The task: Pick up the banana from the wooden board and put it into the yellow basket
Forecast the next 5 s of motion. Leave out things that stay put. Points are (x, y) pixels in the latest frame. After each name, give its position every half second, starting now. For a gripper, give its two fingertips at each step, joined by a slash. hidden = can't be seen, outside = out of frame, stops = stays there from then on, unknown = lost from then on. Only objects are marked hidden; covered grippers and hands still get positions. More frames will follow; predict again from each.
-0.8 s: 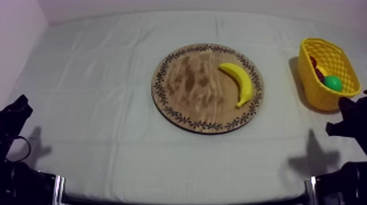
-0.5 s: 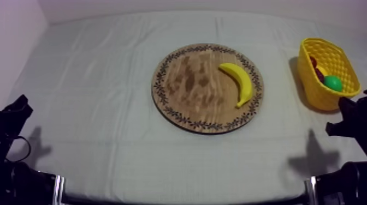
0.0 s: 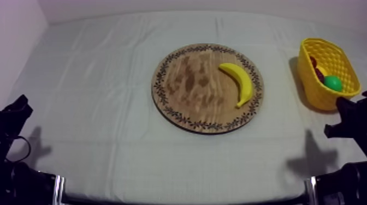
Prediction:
robot's right gripper: (342, 100)/(342, 100) (322, 105)/(322, 105) (317, 104)/(317, 104) (321, 68)/(321, 68) (304, 34)/(304, 34) (267, 42)/(271, 40) (251, 48)/(284, 33) (244, 59)/(278, 44) (234, 80)/(265, 65) (226, 84)/(256, 71) (231, 82)/(249, 75)

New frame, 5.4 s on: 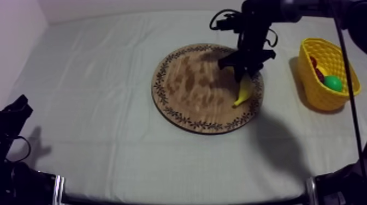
yellow banana: (243, 80) (267, 61) (291, 41) (315, 21) (331, 34) (346, 47) (332, 62) (322, 76) stops
robot's right gripper: (236, 78)/(247, 74) (244, 53)/(256, 48) (266, 23)/(279, 18) (310, 19)/(322, 16) (353, 28)/(363, 28) (342, 43)/(353, 42) (326, 57)/(339, 57) (315, 59)/(343, 60) (328, 45)/(356, 49) (348, 48)/(362, 51) (359, 64)/(361, 64)

